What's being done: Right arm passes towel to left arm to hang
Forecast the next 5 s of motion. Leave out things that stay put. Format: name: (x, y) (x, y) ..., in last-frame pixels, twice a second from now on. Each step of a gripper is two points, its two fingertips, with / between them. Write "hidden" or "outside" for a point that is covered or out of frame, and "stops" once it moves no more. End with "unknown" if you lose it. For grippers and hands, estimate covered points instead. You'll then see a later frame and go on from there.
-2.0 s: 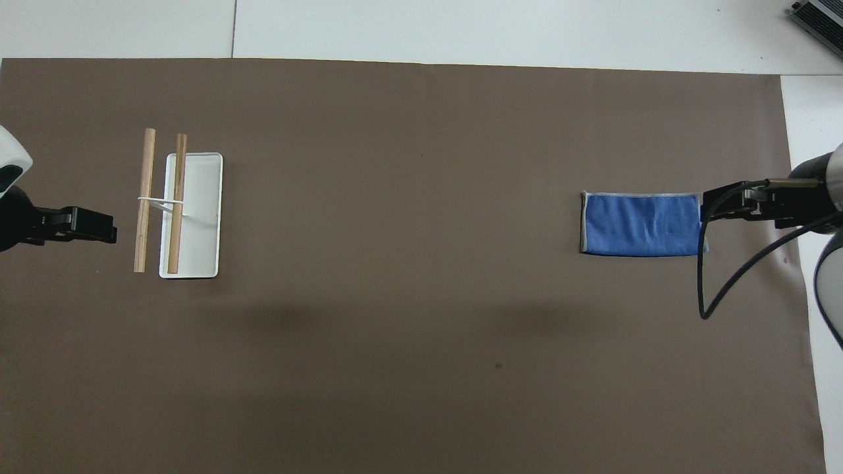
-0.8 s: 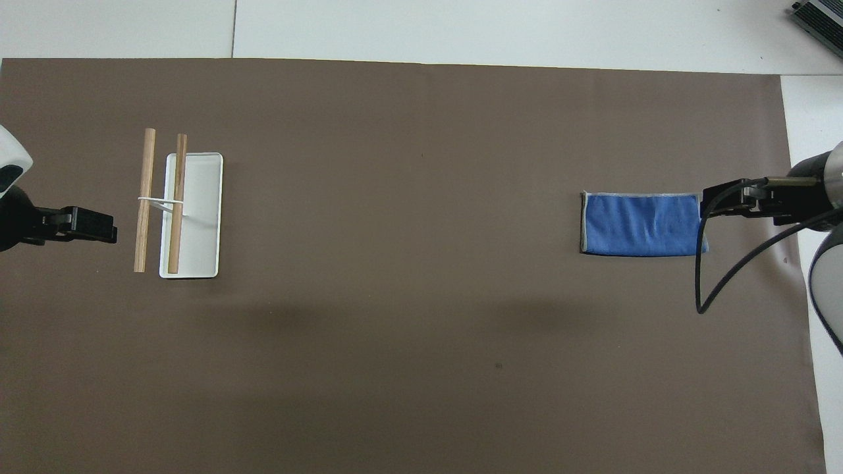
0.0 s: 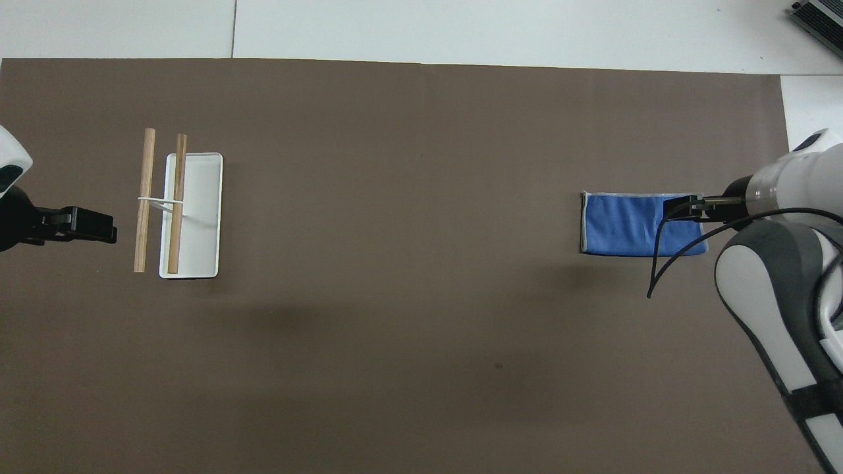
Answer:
blue towel: (643, 224) (643, 224) (643, 224) (643, 224) (643, 224) (641, 220) (627, 212) (593, 200) (536, 185) (482, 171) (425, 180)
robot's left gripper: (110, 234)/(43, 237) (110, 234)/(43, 237) (114, 235)/(47, 237) (103, 234)/(36, 238) (106, 233)/(38, 236) (108, 233)/(41, 236) (99, 233)/(31, 237) (97, 232)/(29, 237) (93, 231)/(23, 235) (90, 231)/(21, 236) (138, 221)/(84, 242)
robot's right gripper: (727, 218)/(670, 216) (697, 211)/(648, 209) (676, 215)/(631, 214) (673, 222)/(629, 221) (670, 223)/(630, 223) (651, 221)/(644, 221) (649, 214)/(643, 214) (607, 198)/(601, 197) (553, 181)/(547, 179) (502, 166)/(497, 162) (442, 177)/(438, 171)

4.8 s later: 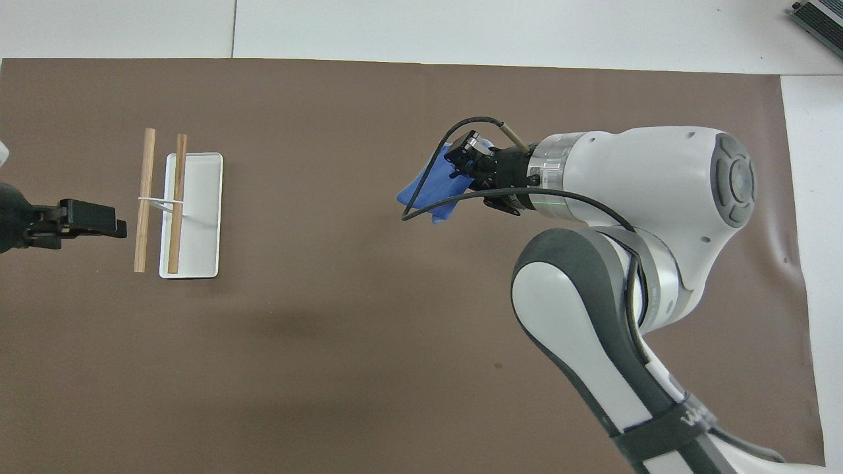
blue towel: (436, 182) (405, 176) (382, 180) (372, 191) (370, 195) (370, 196) (371, 198) (368, 210) (316, 214) (271, 188) (212, 186)
robot's left gripper: (118, 229)/(56, 239) (200, 185)/(166, 230) (288, 148)/(285, 209) (337, 154)/(338, 212) (339, 153)/(341, 211) (350, 172)/(350, 206) (353, 190)/(353, 191) (348, 188)/(348, 189) (323, 176)/(322, 177) (255, 156)/(254, 157) (181, 159)/(181, 160)
robot's right gripper: (460, 177)/(455, 171) (424, 166)/(420, 159) (406, 175)/(403, 168) (390, 188)/(386, 181) (390, 189)/(386, 181) (390, 189)/(386, 182) (390, 189)/(386, 182) (403, 201)/(387, 168) (492, 215)/(458, 166) (606, 224)/(553, 196) (678, 214)/(615, 196)

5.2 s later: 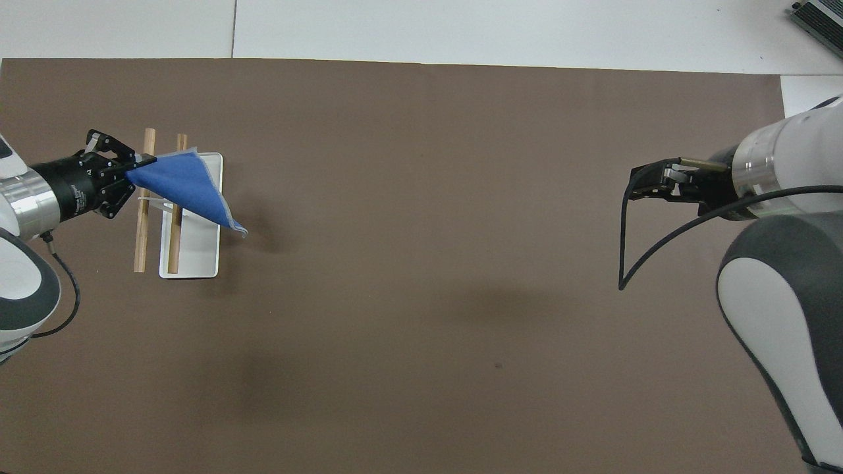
blue towel: (187, 186) (151, 174) (139, 172) (136, 174) (136, 167) (135, 170) (155, 169) (162, 170) (164, 173) (174, 171) (174, 171)
robot's left gripper: (146, 158)/(146, 159) (91, 148)/(91, 150) (67, 153)/(67, 154) (55, 167)/(55, 168) (54, 177)/(55, 178) (57, 185)/(57, 187) (86, 178)/(86, 179) (96, 182)/(96, 183) (106, 198)/(107, 199) (101, 186)/(109, 215) (89, 185)/(98, 222)
robot's right gripper: (703, 209)/(638, 194) (745, 212)/(675, 201) (761, 223)/(689, 212) (763, 225)/(691, 214) (776, 232)/(702, 221) (780, 234)/(707, 222) stops

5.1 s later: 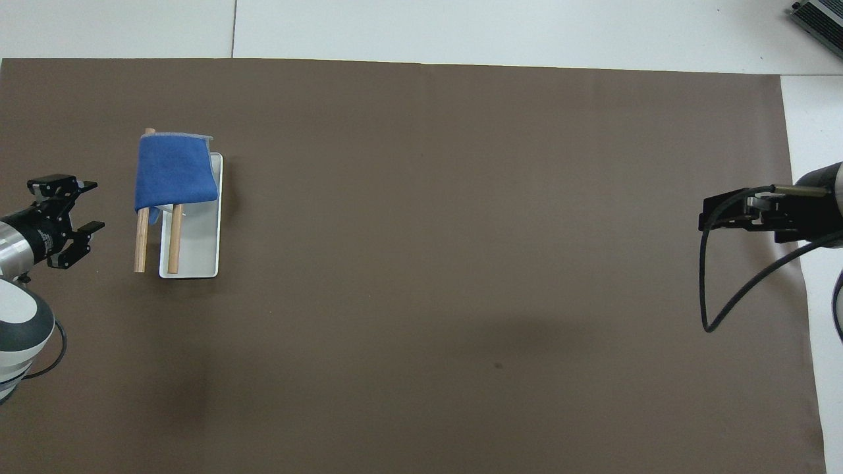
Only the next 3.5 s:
robot's left gripper: (89, 184)/(97, 221) (66, 171)/(65, 211) (9, 160)/outside (75, 179)/(29, 210) (83, 207)/(28, 220) (107, 210)/(39, 217) stops

